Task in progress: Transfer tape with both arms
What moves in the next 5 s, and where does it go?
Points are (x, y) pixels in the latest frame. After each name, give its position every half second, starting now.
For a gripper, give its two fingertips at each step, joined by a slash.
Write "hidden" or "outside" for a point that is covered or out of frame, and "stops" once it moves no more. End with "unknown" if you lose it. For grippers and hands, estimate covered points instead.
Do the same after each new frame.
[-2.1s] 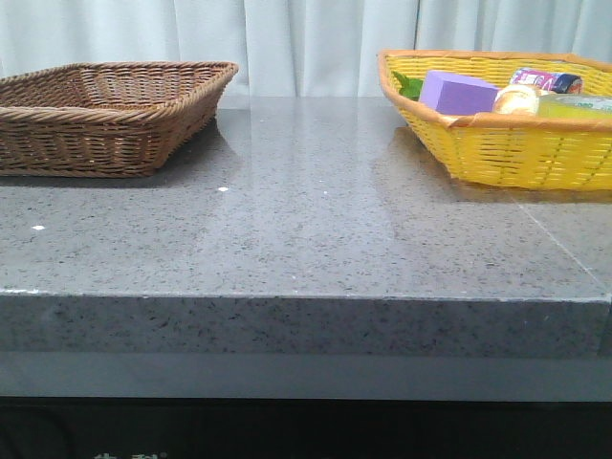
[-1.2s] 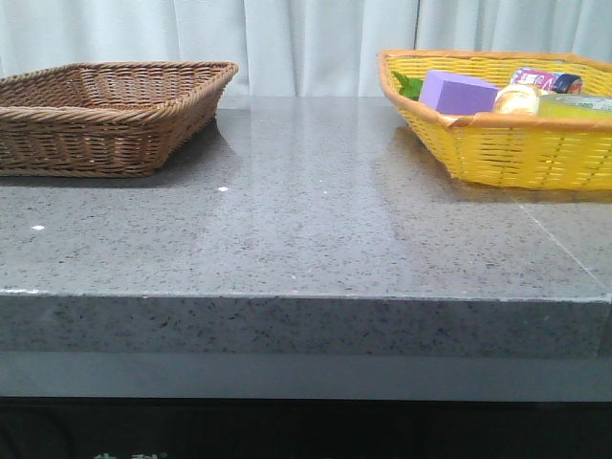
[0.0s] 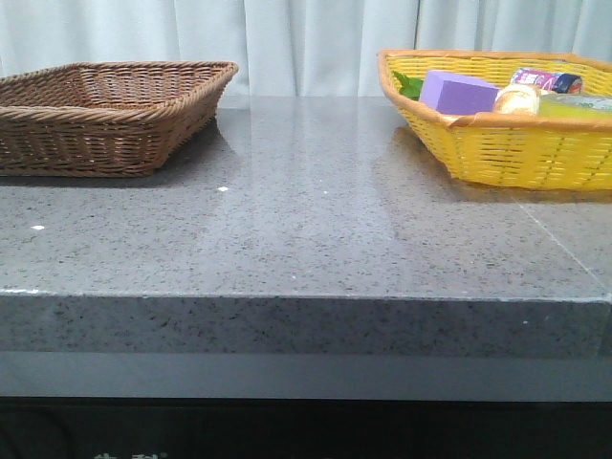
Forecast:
yellow tape roll: (584, 120) (584, 120) (584, 120) (584, 120) (584, 120) (584, 120) (584, 99) (549, 50) (453, 9) (317, 56) (287, 125)
robot's right gripper: outside outside outside outside outside (604, 122)/outside outside outside outside (314, 39)/(333, 39) (315, 126)/(331, 120)

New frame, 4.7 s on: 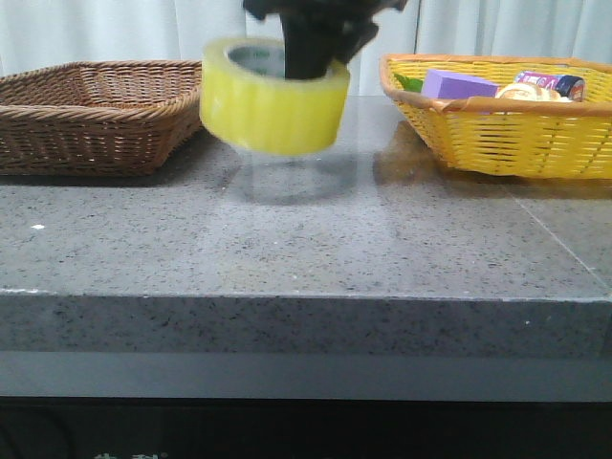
yellow tape roll: (274, 97) (296, 147) (304, 160) (305, 161) (305, 161) (305, 161) (305, 161) (305, 161) (305, 161) (280, 119) (164, 51)
robot's left gripper: outside outside outside outside outside outside (252, 49)/(281, 72) (317, 134)/(346, 155) (324, 175)/(341, 188) (331, 110)/(345, 115) (217, 15)/(232, 18)
robot's right gripper: (301, 90)/(318, 87) (309, 129)/(332, 121) (318, 14)/(355, 16) outside outside stops

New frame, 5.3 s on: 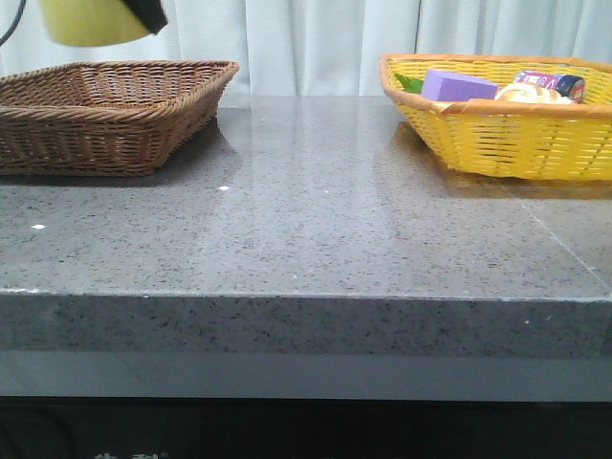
yellow tape roll: (97, 11) (105, 84) (117, 106) stops
robot's left gripper: (131, 22)/(147, 25) (123, 80)/(150, 85) outside outside outside stops

